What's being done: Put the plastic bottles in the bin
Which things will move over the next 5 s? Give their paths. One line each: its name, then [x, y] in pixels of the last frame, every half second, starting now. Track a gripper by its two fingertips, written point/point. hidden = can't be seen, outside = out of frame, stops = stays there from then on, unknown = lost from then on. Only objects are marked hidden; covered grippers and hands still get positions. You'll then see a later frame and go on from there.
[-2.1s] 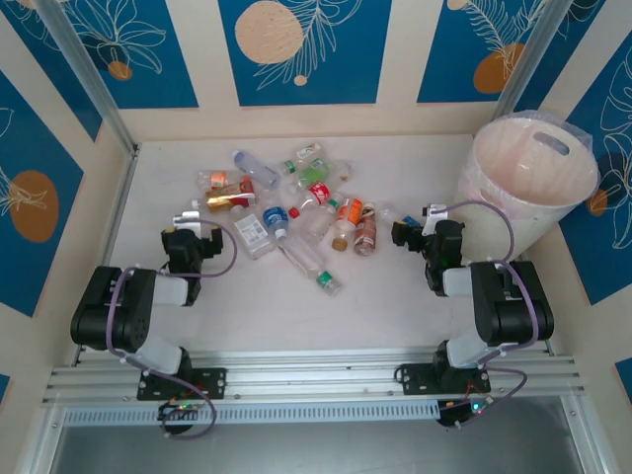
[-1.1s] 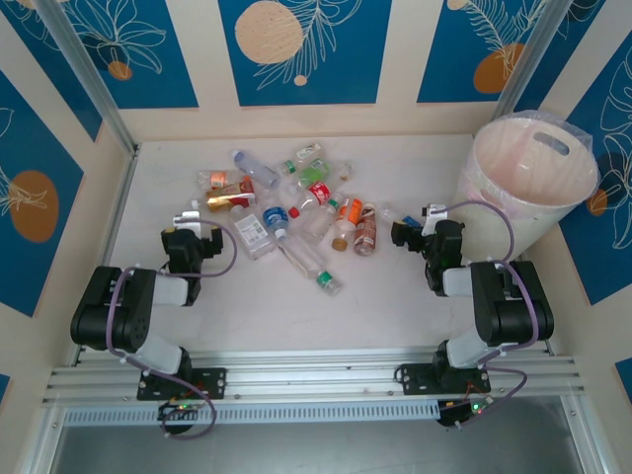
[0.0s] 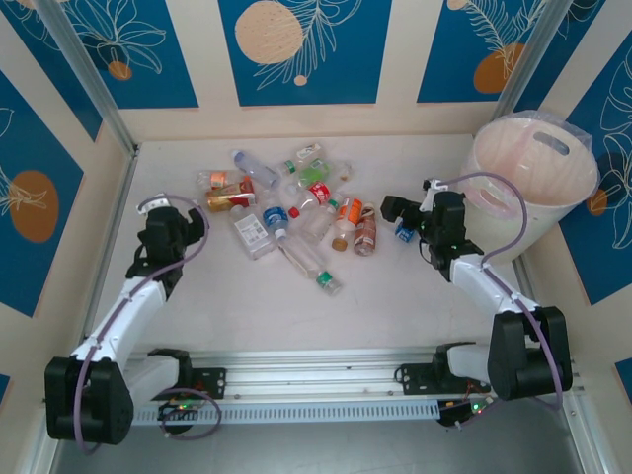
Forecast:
square clear bottle with white label: [252, 232] [252, 232] [252, 232] [254, 230] [256, 229] [254, 233] [249, 238] [252, 236] [251, 227] [266, 216] [316, 218]
robot's left gripper: [155, 226]/[190, 210] [187, 236]/[218, 218] [227, 233]/[258, 217] [244, 233]/[275, 221] [249, 232]/[279, 220] [237, 242]/[269, 232] [226, 253]/[260, 245] [233, 252]/[267, 247] [231, 253]/[258, 250] [248, 230]/[275, 232] [292, 229]/[316, 244]
robot's right gripper: [394, 198]/[424, 208] [381, 199]/[410, 211] [379, 204]/[409, 216] [376, 204]/[407, 216] [375, 208]/[406, 219] [373, 206]/[404, 217] [370, 205]/[402, 215] [369, 208]/[400, 217] [369, 203]/[401, 212] [354, 197]/[382, 205] [323, 194]/[347, 205]

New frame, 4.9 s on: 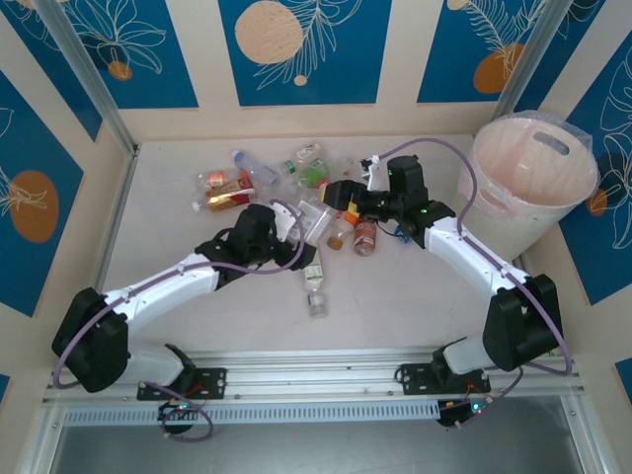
square clear bottle with white label: [313, 217] [327, 220] [347, 203] [416, 148] [505, 126] [531, 133] [506, 144] [486, 156] hidden hidden hidden
white bin with liner: [522, 185] [522, 185] [522, 185] [522, 185] [522, 185] [515, 184] [502, 182] [493, 181] stops
robot's left gripper: [288, 230]/[312, 244] [300, 228]/[322, 245] [301, 220]/[329, 240] [283, 215]/[316, 228] [279, 212]/[313, 223] [277, 212]/[311, 223] [276, 212]/[310, 222] [266, 225]/[301, 229] [253, 254]/[288, 250] [269, 269]/[303, 269] [253, 270]/[287, 263]
robot's right gripper: [326, 192]/[348, 202] [323, 205]/[340, 214] [345, 195]/[358, 200] [418, 148]/[438, 152] [524, 116]/[547, 129] [518, 155]/[538, 167] [479, 152]/[497, 162] [470, 159]/[486, 169] [466, 158]/[488, 171] [476, 135]/[510, 156] [392, 163]/[427, 171]

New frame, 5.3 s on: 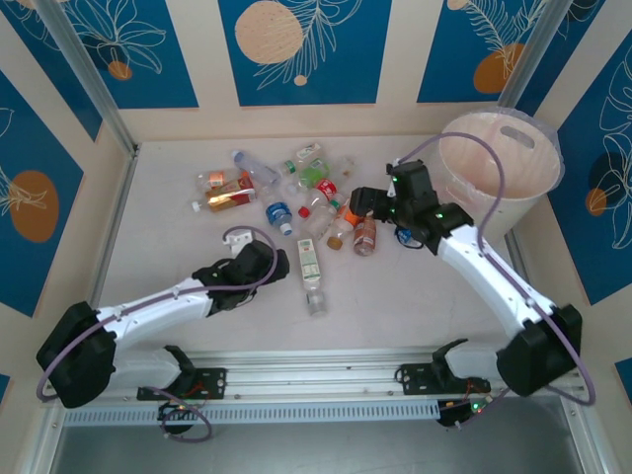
brown label bottle: [365, 231] [365, 231] [365, 231] [369, 210] [374, 188] [417, 152] [482, 127] [507, 148] hidden hidden hidden
orange label bottle with gold cap: [346, 222] [346, 222] [344, 221] [347, 222] [351, 224] [357, 224] stops
robot's right gripper: [365, 197]/[401, 203] [363, 232]/[389, 237] [360, 237]/[382, 241] [365, 231]/[384, 232] [364, 214]/[384, 212] [404, 169]/[427, 169] [485, 140]/[507, 148] [498, 164]/[518, 174] [507, 177]/[530, 187] [504, 174]/[536, 187] [469, 152]/[504, 165]

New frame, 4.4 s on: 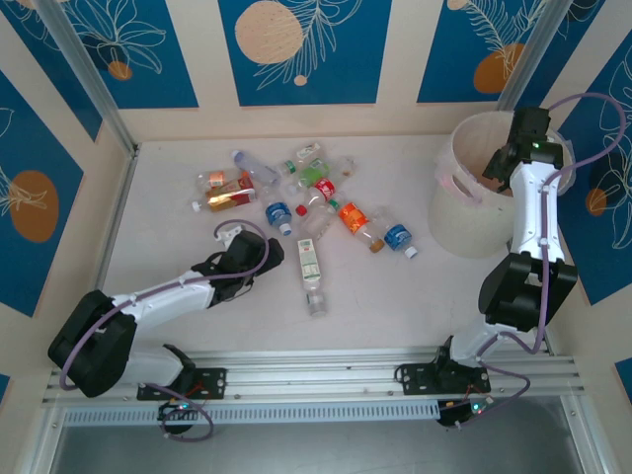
blue label water bottle: [393, 232] [393, 232] [392, 232] [392, 232] [392, 232] [391, 233] [391, 228] [399, 205] [427, 176] [464, 152] [514, 147]
orange label bottle with gold cap: [359, 225] [359, 225] [359, 225] [358, 225] [358, 225] [357, 226] [350, 228] [346, 227] [349, 230] [352, 234] [355, 239]
robot's right gripper: [509, 176]/[540, 189] [478, 158]/[513, 171] [435, 141]/[469, 152] [379, 185]/[408, 185] [383, 222]/[409, 216] [381, 225]/[406, 217] [382, 225]/[400, 219] [385, 198]/[404, 193] [395, 160]/[416, 157] [467, 124]/[492, 128] [539, 124]/[558, 138]

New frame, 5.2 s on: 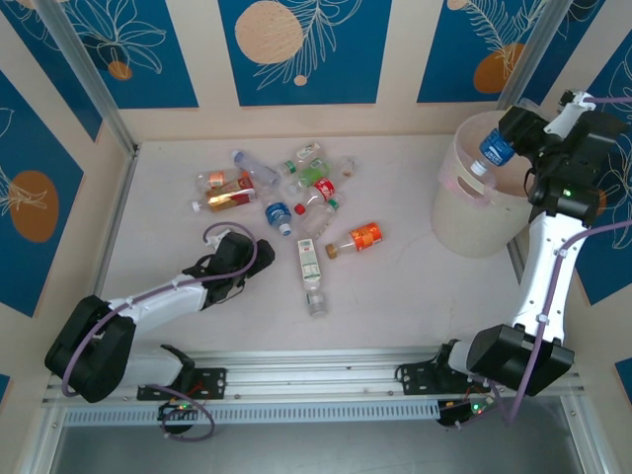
blue label water bottle: [506, 139] [521, 141] [489, 153] [498, 170] [504, 180] hidden hidden hidden hidden hidden hidden
gold and red label bottle: [227, 196] [227, 196] [227, 196] [227, 196] [227, 196] [227, 196] [227, 196] [227, 196] [227, 196] [231, 201] [235, 208]
robot's left gripper: [236, 264]/[264, 246] [238, 265]/[265, 248] [237, 267]/[264, 249] [237, 267]/[264, 250] [233, 266]/[260, 248] [215, 256]/[245, 238] [196, 222]/[227, 206] [202, 177]/[234, 188] [218, 184]/[240, 200] [221, 202]/[246, 219] [214, 219]/[236, 236]
robot's right gripper: [521, 113]/[539, 125] [537, 119]/[561, 130] [495, 129]/[516, 136] [523, 144]/[545, 155] [515, 157]/[551, 179] [478, 141]/[516, 162] [386, 168]/[418, 169] [383, 172]/[416, 173] [387, 175]/[421, 177] stops

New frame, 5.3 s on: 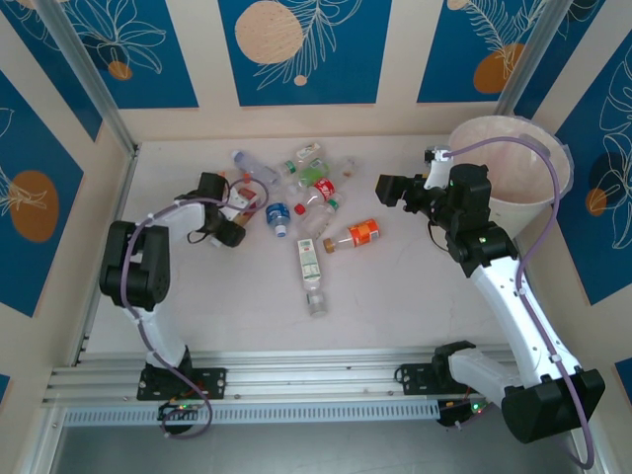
gold and red label bottle: [238, 212] [278, 204] [319, 196] [334, 197] [339, 199] [367, 192] [418, 156] hidden hidden hidden [489, 190]
robot's left gripper: [219, 222]/[236, 234] [268, 195]/[286, 206] [319, 210]/[331, 220] [335, 213]/[344, 223] [340, 212]/[348, 224] [310, 198]/[333, 213] [287, 196]/[316, 203] [287, 198]/[316, 205] [289, 196]/[318, 203] [288, 197]/[317, 204] [281, 197]/[311, 201]
robot's right gripper: [389, 174]/[423, 177] [383, 171]/[412, 184] [337, 186]/[360, 191] [329, 175]/[353, 183] [332, 172]/[350, 177] [360, 166]/[382, 169] [410, 134]/[443, 136] [516, 109]/[555, 120] [554, 138]/[588, 156] [543, 160]/[583, 183] [535, 153]/[575, 176]

